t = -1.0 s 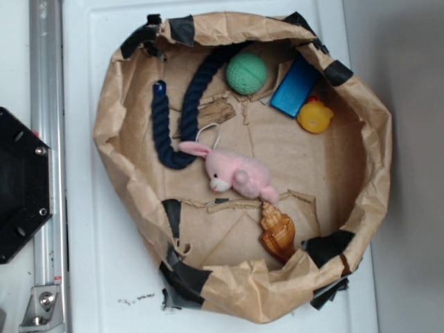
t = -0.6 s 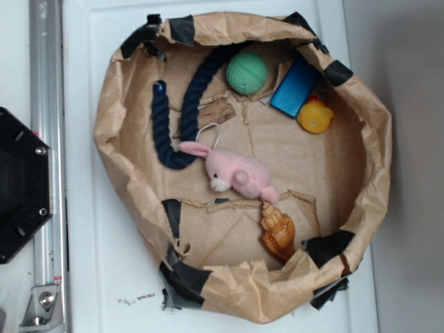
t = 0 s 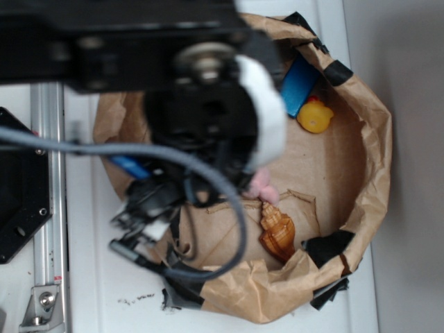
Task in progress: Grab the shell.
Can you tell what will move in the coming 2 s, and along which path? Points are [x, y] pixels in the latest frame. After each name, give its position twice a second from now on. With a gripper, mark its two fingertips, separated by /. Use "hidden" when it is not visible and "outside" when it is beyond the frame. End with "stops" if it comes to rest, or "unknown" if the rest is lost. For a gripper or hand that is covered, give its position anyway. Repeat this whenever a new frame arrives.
black robot gripper: [165, 144]/[226, 173] [214, 147]/[273, 173] [248, 194]/[302, 216] [254, 224]/[306, 244] [255, 239]/[305, 258]

